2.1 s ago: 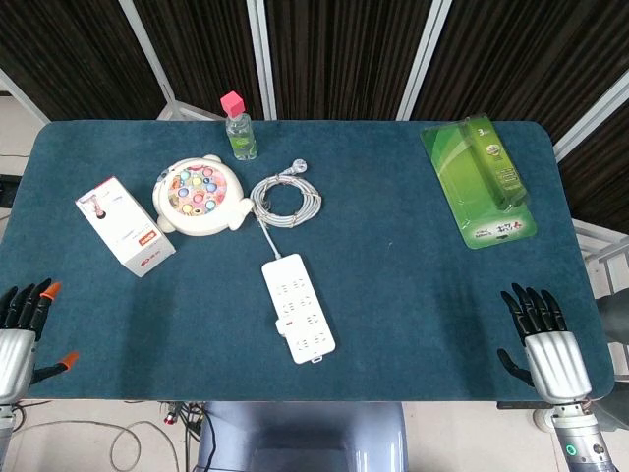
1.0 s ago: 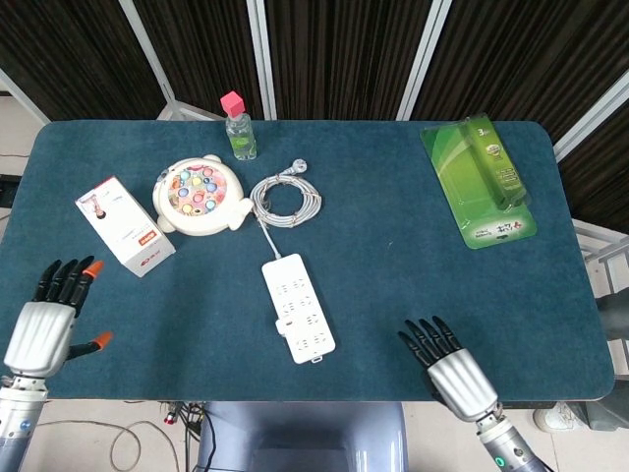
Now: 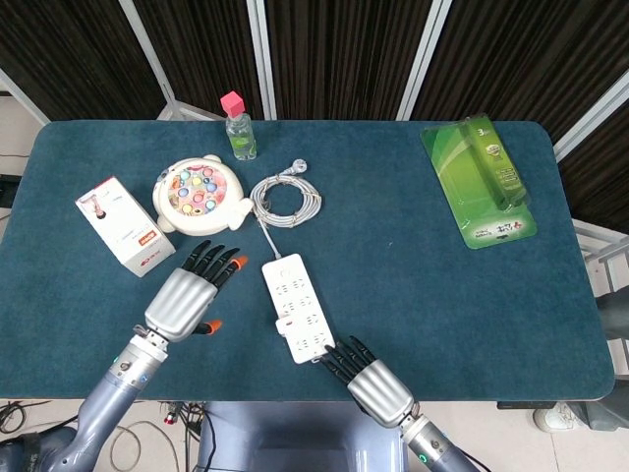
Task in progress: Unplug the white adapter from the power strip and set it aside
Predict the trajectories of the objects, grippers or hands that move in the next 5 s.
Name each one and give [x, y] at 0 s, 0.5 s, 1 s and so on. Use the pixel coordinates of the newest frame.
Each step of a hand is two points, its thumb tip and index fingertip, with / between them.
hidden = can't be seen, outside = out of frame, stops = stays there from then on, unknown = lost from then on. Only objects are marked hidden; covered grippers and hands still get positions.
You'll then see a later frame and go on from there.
left robot hand: [220, 322]/[246, 258] [241, 327]/[269, 267] [249, 331]/[280, 273] [260, 333]/[291, 281] [271, 335]/[301, 293] [274, 340]/[306, 305] [277, 341]/[308, 311] [282, 340]/[310, 313] stops
right robot hand: [355, 397]/[320, 359] [342, 401]/[306, 364] [335, 400]/[300, 364] stops

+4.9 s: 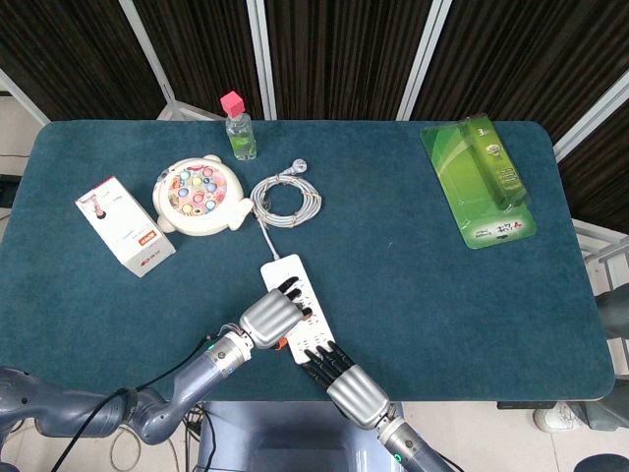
white adapter: [286, 325] [287, 325] [290, 324] [290, 325] [291, 327] [291, 328] [281, 329] [275, 309] [253, 292] [234, 284] [230, 276]
left robot hand: [286, 339]/[311, 316] [287, 338]/[311, 315] [290, 337]/[313, 314] [290, 338]/[313, 315] [293, 341]/[313, 317] [293, 341]/[313, 317] [283, 343]/[300, 320] [279, 322]/[293, 297] [257, 306]/[267, 280] [228, 303]/[239, 270] [199, 308]/[211, 259]
right robot hand: [334, 399]/[301, 365] [334, 399]/[301, 364] [334, 399]/[301, 363] [333, 400]/[299, 364] [331, 401]/[297, 366] [330, 403]/[297, 368] [329, 404]/[295, 369] [330, 397]/[296, 361] [343, 372]/[310, 330] [379, 342]/[353, 291] [425, 325]/[414, 271]

